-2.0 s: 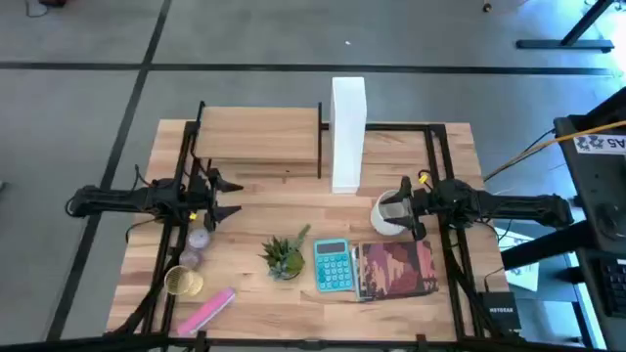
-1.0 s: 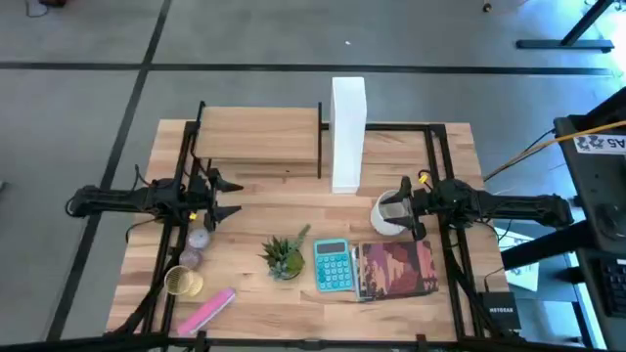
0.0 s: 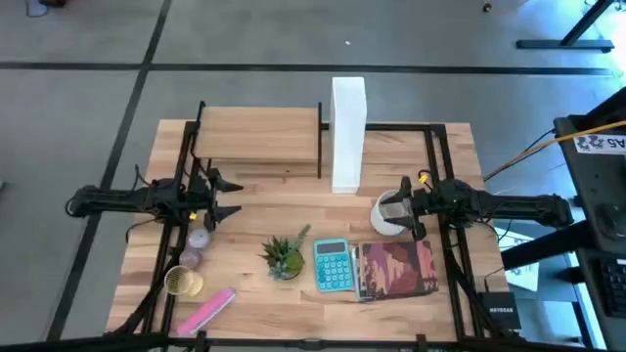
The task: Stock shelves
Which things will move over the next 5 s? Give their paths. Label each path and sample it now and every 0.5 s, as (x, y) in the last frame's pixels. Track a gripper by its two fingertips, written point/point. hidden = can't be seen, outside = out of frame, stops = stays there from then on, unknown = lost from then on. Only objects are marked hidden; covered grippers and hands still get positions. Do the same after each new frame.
white ribbed organizer cup: (392, 213) (392, 213) (392, 213) (392, 213) (392, 213) (392, 213) (360, 210) (300, 178) (301, 151) (301, 134) (299, 133)
right gripper: (379, 202)/(383, 220) (384, 205)/(396, 225) (378, 209)/(397, 232) (347, 217)/(363, 238) (377, 208)/(384, 228) (385, 209)/(388, 224) (356, 207)/(360, 219) (300, 174)/(304, 187) (300, 147)/(303, 159) (299, 130)/(302, 143) (297, 129)/(300, 142)

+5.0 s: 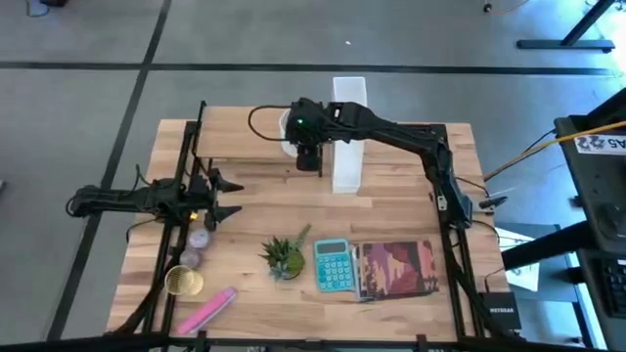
left gripper: (245, 188)/(243, 207) (245, 188)/(243, 207) (245, 188)/(243, 207) (245, 188)/(243, 207) (245, 189)/(242, 203) (246, 196)/(244, 202) (243, 228)/(242, 247) (258, 250)/(251, 277) (278, 248)/(268, 275) (279, 247)/(271, 271) (284, 249)/(278, 267)
right gripper: (297, 129)/(300, 142) (295, 127)/(298, 142) (296, 122)/(299, 143) (311, 135)/(315, 156) (319, 214)/(325, 238) (319, 231)/(327, 255) (310, 237)/(321, 261) (294, 242)/(304, 266) (289, 243)/(296, 265) stops

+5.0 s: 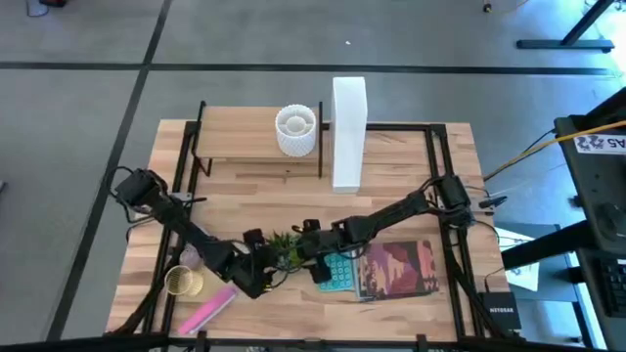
potted succulent plant: (284, 251) (275, 242) (256, 218) (230, 184) (222, 164) (224, 156) (226, 149) (223, 133) stops
left gripper: (284, 249)/(278, 267) (275, 241)/(275, 257) (252, 218)/(259, 232) (222, 186)/(236, 196) (212, 168)/(229, 177) (215, 161)/(231, 171) (216, 159)/(232, 168) (214, 159)/(229, 170) (211, 149)/(232, 163) (211, 139)/(234, 150) (213, 135)/(236, 143)
right gripper: (286, 243)/(292, 262) (277, 234)/(284, 252) (261, 211)/(267, 227) (240, 178)/(243, 194) (233, 158)/(235, 175) (235, 152)/(237, 169) (236, 152)/(238, 169) (237, 153)/(238, 171) (237, 158)/(239, 177) (236, 157)/(238, 176) (236, 153)/(237, 170)

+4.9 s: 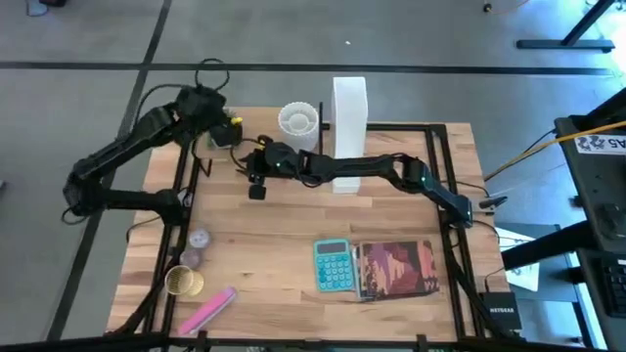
potted succulent plant: (223, 130) (223, 131) (224, 133) (225, 132) (223, 137) (220, 141) (219, 142) (217, 143) (223, 150) (229, 157) (233, 174)
left gripper: (212, 134)/(236, 142) (214, 137)/(237, 146) (216, 139)/(237, 148) (216, 139)/(237, 147) (213, 139)/(233, 148) (211, 140)/(229, 149) (209, 140)/(227, 148) (208, 141)/(225, 149) (215, 142)/(232, 150) (223, 146)/(240, 153) (230, 163)/(240, 173)
right gripper: (236, 154)/(237, 171) (235, 149)/(237, 166) (235, 144)/(237, 160) (236, 143)/(237, 158) (237, 142)/(238, 157) (238, 140)/(239, 155) (239, 140)/(240, 155) (241, 143)/(241, 157) (241, 143)/(241, 157) (243, 145)/(243, 160) (246, 166)/(247, 183)

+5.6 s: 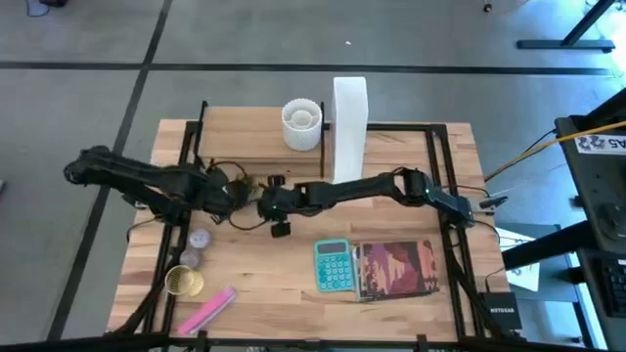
potted succulent plant: (238, 194) (241, 196) (245, 198) (252, 207) (259, 226) (284, 233) (306, 233) (303, 233) (297, 234) (275, 226) (252, 200)
left gripper: (239, 183)/(241, 198) (242, 186)/(243, 201) (246, 189)/(245, 204) (250, 199)/(247, 216) (255, 218)/(251, 236) (259, 231)/(252, 251) (266, 235)/(259, 258) (282, 229)/(277, 251) (294, 226)/(290, 246) (277, 218)/(274, 238) (251, 194)/(253, 213)
right gripper: (249, 193)/(252, 210) (248, 193)/(250, 209) (246, 193)/(248, 209) (250, 202)/(252, 218) (255, 220)/(259, 236) (283, 229)/(288, 244) (310, 229)/(316, 244) (307, 223)/(311, 241) (298, 221)/(301, 240) (278, 214)/(281, 233) (255, 189)/(257, 206)

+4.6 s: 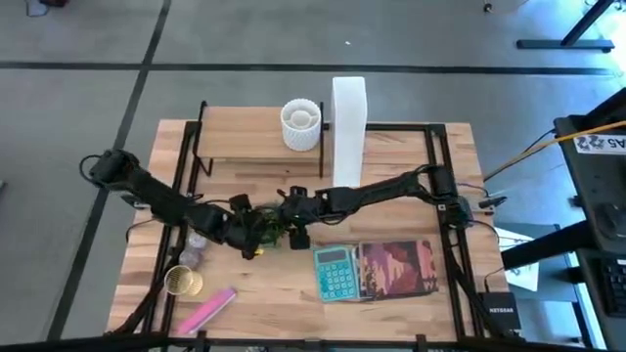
potted succulent plant: (270, 224) (247, 195) (243, 172) (243, 161) (246, 155) (243, 149) (240, 144) stops
left gripper: (272, 216)/(269, 236) (246, 189)/(248, 207) (238, 168)/(244, 185) (237, 158)/(244, 176) (239, 152)/(246, 171) (234, 147)/(243, 165) (230, 145)/(241, 162) (223, 142)/(238, 161) (217, 142)/(233, 165) (208, 143)/(226, 169) (229, 179)/(242, 195)
right gripper: (273, 212)/(276, 231) (250, 183)/(252, 200) (246, 161)/(247, 178) (245, 152)/(246, 169) (246, 148)/(246, 166) (245, 145)/(245, 163) (245, 144)/(245, 163) (246, 140)/(245, 163) (252, 146)/(250, 173) (261, 157)/(256, 189) (292, 214)/(292, 245)

